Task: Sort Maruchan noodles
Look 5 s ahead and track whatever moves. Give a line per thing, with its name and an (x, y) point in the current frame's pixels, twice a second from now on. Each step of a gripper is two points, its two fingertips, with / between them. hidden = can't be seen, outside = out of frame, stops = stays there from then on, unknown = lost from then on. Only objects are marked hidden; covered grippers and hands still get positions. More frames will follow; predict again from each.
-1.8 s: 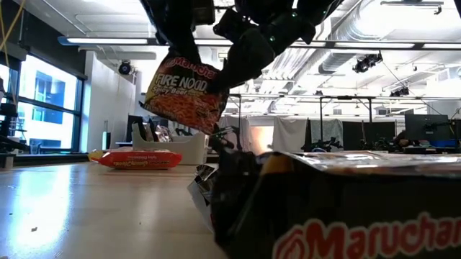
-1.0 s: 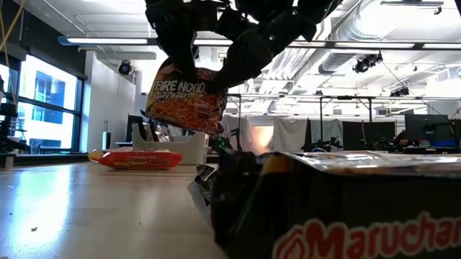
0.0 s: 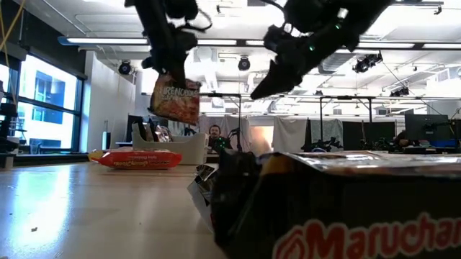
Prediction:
black Maruchan Fire Noodle packet: (175, 99) (181, 111) (180, 125) (178, 134) (178, 136) (177, 137) (175, 139) stops
robot's left gripper: (179, 89)/(182, 88) (182, 100)/(187, 100) (178, 122)/(183, 122) (175, 122)/(180, 124) (174, 123)/(179, 124) (174, 129)/(180, 130) (169, 129)/(177, 131) (168, 124)/(177, 127) (179, 105)/(184, 106) (189, 89)/(191, 87) (160, 74)/(160, 71)
robot's right gripper: (251, 97)/(251, 97) (263, 78)/(263, 78) (264, 81)/(264, 81) (264, 82)/(264, 82) (264, 82)/(264, 82) (264, 83)/(264, 83) (265, 83)/(265, 83) (265, 84)/(265, 84) (261, 76)/(261, 76) (242, 88)/(242, 88) (239, 83)/(239, 83)

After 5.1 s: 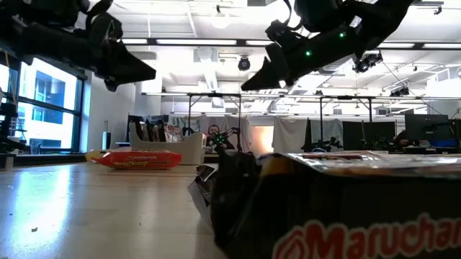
robot's left gripper: (156, 76)/(156, 73) (152, 84)/(152, 81) (152, 84)/(152, 81) (152, 84)/(152, 81) (152, 84)/(152, 81) (152, 84)/(152, 81) (152, 84)/(152, 81) (152, 84)/(152, 81) (152, 83)/(152, 80) (155, 74)/(155, 71) (161, 82)/(161, 78)
robot's right gripper: (242, 88)/(242, 88) (312, 131)/(314, 133) (338, 119)/(334, 122) (339, 147)/(334, 137) (325, 162)/(327, 148) (330, 163)/(331, 152) (335, 174)/(336, 162) (335, 157)/(335, 156) (302, 124)/(302, 124) (345, 141)/(350, 138) (353, 173)/(365, 164)

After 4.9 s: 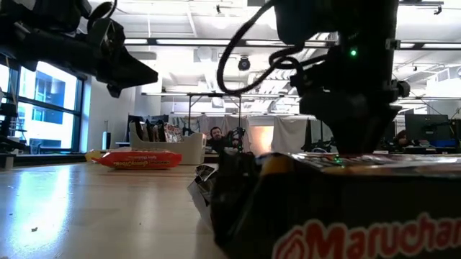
red and white noodle packet: hidden (307, 163) (307, 163) (307, 163) (309, 156) (313, 136) (318, 129) (322, 125) (327, 122) stops
robot's left gripper: (158, 79)/(158, 75) (179, 110)/(178, 107) (227, 156)/(225, 152) (244, 161)/(246, 160) (243, 163)/(243, 163) (262, 127)/(262, 127) (271, 110)/(271, 110) (276, 102)/(276, 102) stops
robot's right gripper: (350, 169)/(364, 159) (351, 170)/(352, 169) (335, 170)/(335, 170) (329, 169)/(329, 169) (324, 151)/(324, 151) (341, 128)/(342, 121) (334, 100)/(343, 98) (331, 73)/(346, 81) (336, 71)/(350, 79) (302, 102)/(322, 113) (309, 121)/(325, 129)

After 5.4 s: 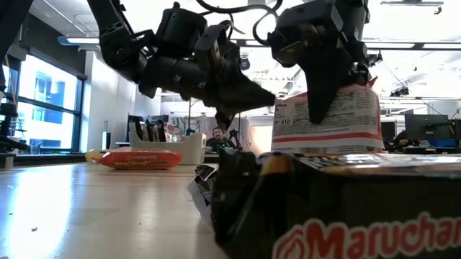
robot's left gripper: (274, 102)/(274, 99) (236, 71)/(235, 61) (216, 83)/(216, 76) stops
robot's right gripper: (315, 123)/(322, 127) (344, 65)/(345, 72) outside outside outside outside outside outside outside outside outside

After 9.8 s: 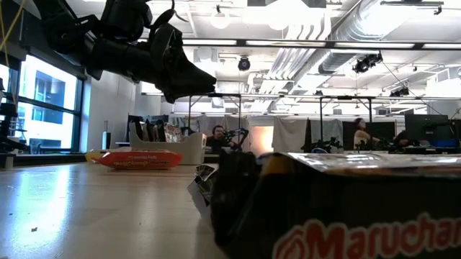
robot's left gripper: (215, 88)/(216, 82) (215, 88)/(216, 82) (214, 92)/(215, 86) (214, 92)/(215, 86) (214, 92)/(215, 86) (213, 93)/(214, 87) (193, 102)/(193, 99) (130, 130)/(131, 130) (159, 109)/(159, 109) (163, 93)/(163, 93) (164, 91)/(164, 91)
robot's right gripper: outside outside outside outside outside outside (310, 61)/(310, 61) (296, 82)/(296, 82) (369, 130)/(368, 132) (433, 168)/(423, 156) (425, 170)/(422, 165)

